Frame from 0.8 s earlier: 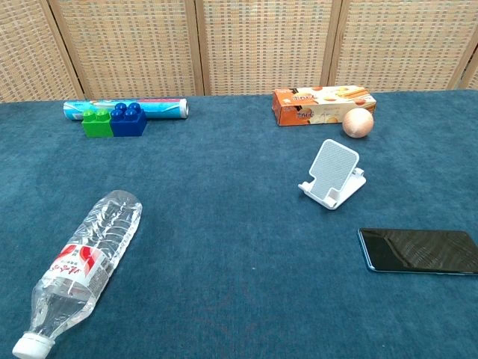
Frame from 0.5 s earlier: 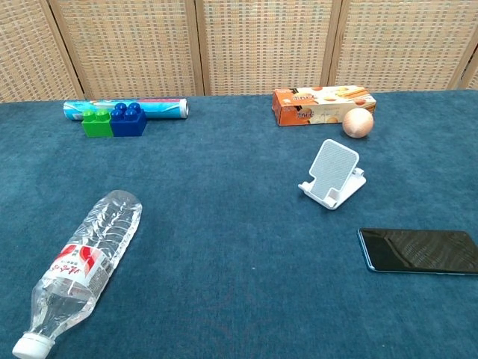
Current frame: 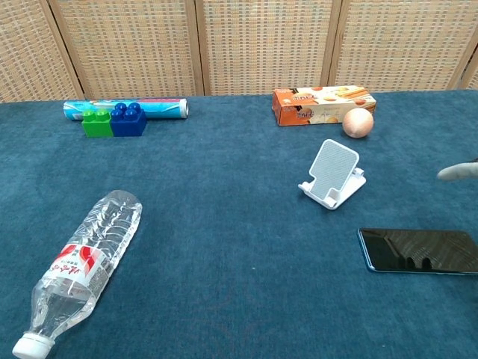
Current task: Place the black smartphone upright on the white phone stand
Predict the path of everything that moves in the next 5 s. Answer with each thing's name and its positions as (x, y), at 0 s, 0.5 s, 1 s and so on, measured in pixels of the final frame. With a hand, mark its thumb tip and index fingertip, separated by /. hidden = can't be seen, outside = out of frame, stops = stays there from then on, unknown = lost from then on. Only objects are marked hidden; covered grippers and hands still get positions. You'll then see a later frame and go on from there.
black smartphone: (421, 251) (421, 251) (421, 251) (421, 251) (421, 251) (417, 245) (399, 175) (356, 114) (336, 113) (336, 129) (335, 140)
silver five-fingered robot hand: (477, 258)/(438, 176) (436, 278)/(388, 203) (443, 277)/(400, 209) (449, 280)/(409, 215) (448, 280)/(417, 226) (449, 274)/(418, 220) (428, 202)/(395, 145) (385, 130)/(343, 83) (367, 121)/(315, 86) (361, 127)/(312, 111) (358, 134)/(309, 125)

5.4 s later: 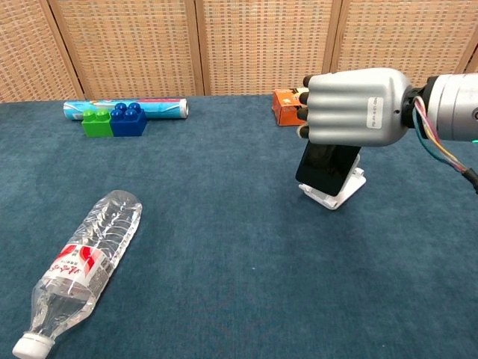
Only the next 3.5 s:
silver five-fingered robot hand: (357, 140)/(305, 134) (354, 143)/(301, 138) (355, 144)/(302, 140) (361, 144)/(307, 142) (363, 147)/(308, 145) (365, 144)/(310, 142) (373, 136)/(319, 133) (377, 127)/(323, 122)

